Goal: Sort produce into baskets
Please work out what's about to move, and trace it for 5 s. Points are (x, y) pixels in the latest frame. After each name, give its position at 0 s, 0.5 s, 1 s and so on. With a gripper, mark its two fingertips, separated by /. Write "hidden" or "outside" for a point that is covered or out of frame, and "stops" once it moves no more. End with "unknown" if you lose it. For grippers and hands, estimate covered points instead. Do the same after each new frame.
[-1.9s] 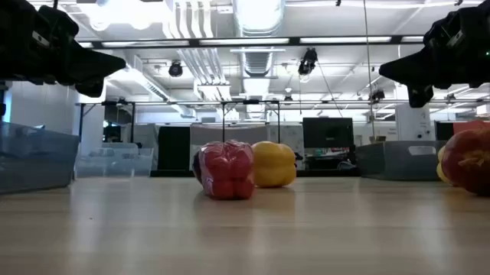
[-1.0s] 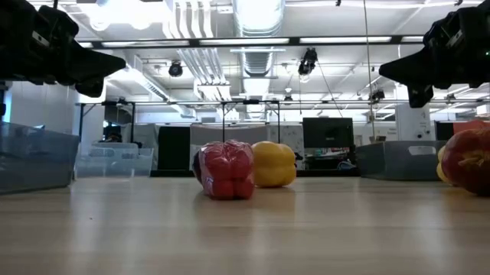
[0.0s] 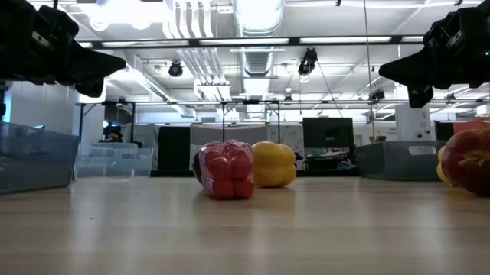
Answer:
dark red pomegranate: (214, 166) (214, 166) (214, 166) (214, 166) (214, 166) (214, 166) (214, 166) (214, 166) (206, 159) (168, 116) (133, 123)
robot's left gripper: (123, 64)/(123, 64) (123, 64)/(123, 64) (126, 65)/(126, 65) (134, 42)/(133, 41) (161, 71)/(165, 49) (204, 116)/(233, 86) (189, 128)/(233, 125) (192, 159)/(238, 162) (193, 176)/(224, 179) (153, 117)/(175, 122) (117, 127)/(136, 133)

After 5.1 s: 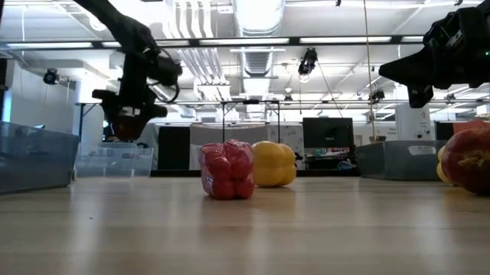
dark red pomegranate: (127, 127) (122, 145) (117, 152) (115, 158) (114, 163) stops
robot's left gripper: (115, 133)/(134, 139) (107, 149)/(125, 158) (103, 149)/(125, 160) (137, 124)/(159, 125) (199, 84)/(212, 71) (229, 65)/(246, 32) (226, 79)/(241, 44) (195, 88)/(185, 57) (200, 91)/(188, 57) (198, 85)/(177, 54) (181, 96)/(156, 61)
robot's right gripper: (380, 80)/(380, 81) (380, 80)/(380, 81) (380, 80)/(380, 81) (380, 80)/(380, 81) (380, 80)/(380, 81) (378, 52)/(378, 54) (377, 45)/(377, 47) (472, 16)/(471, 21) outside outside outside

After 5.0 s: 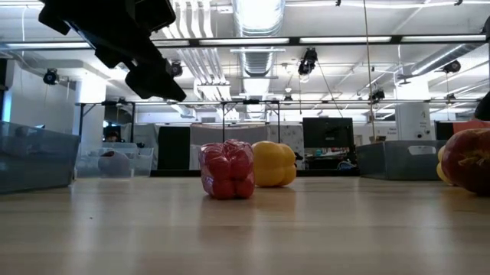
dark red pomegranate: hidden hidden (275, 123) hidden hidden hidden hidden hidden hidden hidden (136, 141)
yellow bell pepper: (272, 164) (272, 164) (272, 164) (259, 164) (253, 163) stops
robot's left gripper: (181, 96)/(156, 61) (182, 93)/(156, 58) (161, 110)/(144, 74) (153, 106)/(148, 75) (172, 101)/(168, 77) (206, 111)/(207, 96) (218, 148)/(224, 141) (228, 178)/(237, 177) (218, 168)/(226, 169) (147, 120)/(160, 125) (129, 143)/(145, 149)
robot's right gripper: outside (488, 82)/outside (281, 125)/(287, 126) (250, 171)/(256, 171) (241, 156)/(248, 157) (247, 93)/(255, 102) (267, 91)/(275, 100) (274, 90)/(283, 101) (273, 88)/(284, 101) (264, 83)/(276, 96) (261, 77)/(274, 93)

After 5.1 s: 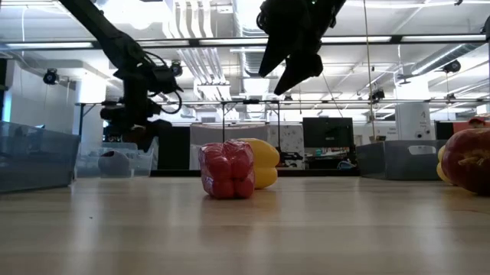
dark red pomegranate: (136, 141) (135, 151) stops
robot's left gripper: (128, 145)/(145, 151) (121, 145)/(141, 154) (134, 133)/(156, 135) (180, 102)/(195, 93) (232, 72)/(241, 52) (251, 75)/(261, 46) (251, 74)/(260, 44) (243, 71)/(249, 45) (231, 68)/(236, 44) (228, 61)/(233, 36) (216, 46)/(219, 23)
robot's right gripper: (262, 75)/(275, 92) (265, 73)/(280, 92) (278, 73)/(295, 95) (413, 68)/(429, 88) outside outside outside outside outside outside outside

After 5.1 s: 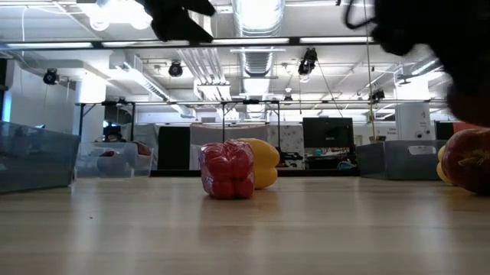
dark red pomegranate: (478, 98) (315, 118) (268, 165) (265, 166) (268, 166) (271, 167) (273, 167) (278, 166) (269, 160) (221, 146) (152, 128)
yellow bell pepper: (253, 163) (249, 163) (239, 163) stops
robot's left gripper: (212, 38)/(212, 14) (145, 42)/(132, 7) (151, 58)/(150, 23) (165, 37)/(168, 4) (196, 80)/(216, 59) (205, 113)/(240, 101) (235, 143)/(270, 129) (260, 174)/(291, 160) (268, 164)/(289, 158) (196, 78)/(215, 78) (125, 96)/(144, 102)
robot's right gripper: (458, 90)/outside (277, 127)/(302, 136) (248, 161)/(269, 165) (244, 130)/(274, 139) (286, 52)/(315, 65) (351, 26)/(366, 38) (376, 33)/(384, 42) (384, 44)/(390, 51) (389, 50)/(396, 56) (384, 51)/(395, 58) (337, 37)/(355, 60)

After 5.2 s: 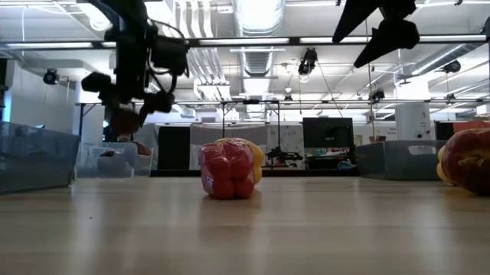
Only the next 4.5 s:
dark red pomegranate: (125, 121) (121, 137) (120, 143) (123, 158) (126, 162) stops
robot's left gripper: (120, 120)/(139, 126) (116, 134)/(135, 140) (119, 139)/(136, 148) (127, 145)/(143, 154) (142, 120)/(160, 126) (130, 92)/(134, 80) outside outside outside outside
robot's right gripper: (334, 43)/(353, 65) (329, 52)/(353, 77) (329, 55)/(354, 80) (329, 55)/(354, 81) (327, 56)/(350, 81) (318, 67)/(335, 85) (308, 47)/(325, 67) (323, 56)/(344, 78) (328, 68)/(348, 88) (321, 54)/(342, 78)

